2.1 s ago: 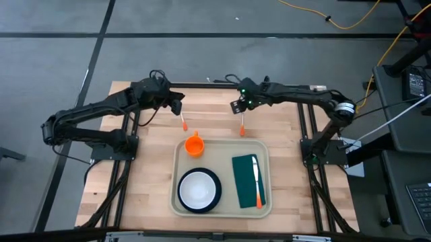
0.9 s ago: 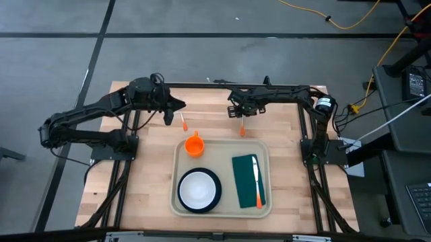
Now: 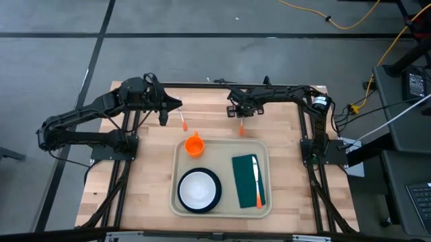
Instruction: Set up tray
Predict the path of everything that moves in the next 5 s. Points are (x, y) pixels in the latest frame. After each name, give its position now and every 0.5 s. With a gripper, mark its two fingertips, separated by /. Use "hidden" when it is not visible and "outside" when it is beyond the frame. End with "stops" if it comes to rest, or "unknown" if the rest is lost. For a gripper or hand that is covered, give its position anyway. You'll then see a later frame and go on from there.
orange-handled spoon: (242, 118) (239, 117) (239, 128) (241, 168) (246, 180) stops
robot's left gripper: (182, 102)/(182, 103) (181, 102)/(182, 104) (177, 101)/(177, 103) (171, 100)/(171, 102) stops
robot's right gripper: (240, 116)/(243, 115) (238, 115)/(238, 115) (235, 125)/(235, 125) (238, 161)/(238, 161) (245, 175)/(246, 175) (248, 178)/(248, 178) (250, 179)/(250, 179) (249, 179)/(249, 179) (248, 180)/(251, 180) (252, 175)/(256, 175) (263, 125)/(266, 123)

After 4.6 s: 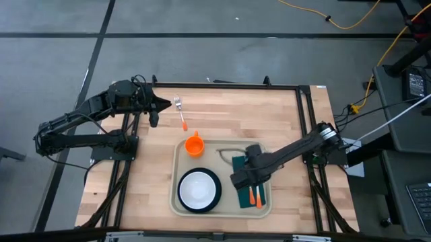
robot's left gripper: (171, 102)/(171, 104) (170, 101)/(171, 102) (174, 101)/(175, 103) (183, 104)/(183, 105) (186, 103)/(187, 104) (187, 99)/(188, 100) (187, 99)/(188, 100) (188, 99)/(189, 100) (184, 99)/(185, 99) (186, 117)/(188, 117) (184, 113)/(187, 114)
robot's right gripper: (255, 168)/(259, 167) (270, 119)/(273, 117) (287, 120)/(290, 118) (282, 130)/(282, 126) (290, 131)/(290, 128) (283, 144)/(281, 141) (273, 148)/(272, 145) (273, 152)/(272, 148) stops

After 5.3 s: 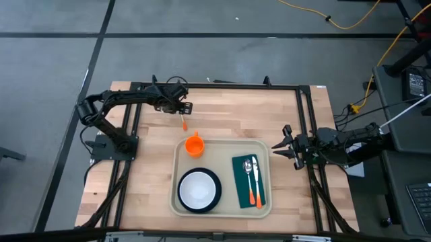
orange-handled fork: (181, 113) (181, 113) (181, 113) (180, 113) (178, 114) (193, 101) (207, 83) (212, 126) (217, 156) (227, 170) (233, 182)
robot's left gripper: (177, 110)/(184, 110) (178, 110)/(184, 110) (178, 111)/(184, 111) (178, 111)/(181, 111) (180, 112)/(181, 112) (196, 100)/(196, 100) (208, 80)/(208, 80) (214, 115)/(214, 116) (215, 152)/(215, 152) (231, 167)/(231, 167) (237, 178)/(237, 178)

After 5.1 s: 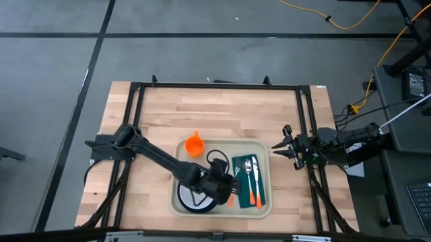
orange-handled fork: (234, 184) (242, 181) (244, 179) (243, 179) (243, 181) (243, 182) (240, 179) stops
robot's left gripper: (237, 178)/(237, 178) (246, 179)/(246, 179) (244, 174)/(244, 174) (240, 173)/(241, 173) (241, 176)/(241, 176) (242, 176)/(242, 176) (240, 175)/(240, 175) (241, 175)/(241, 175) (239, 177)/(242, 177) (239, 177)/(244, 177) (245, 163)/(251, 164)

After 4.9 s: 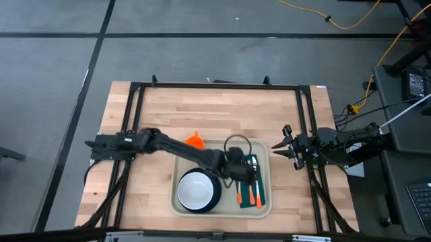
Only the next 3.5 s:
robot's left gripper: (243, 170)/(249, 171) (224, 119)/(227, 124) (124, 80)/(123, 88) (141, 109)/(140, 115) (156, 124)/(154, 129) (171, 128)/(170, 133) stops

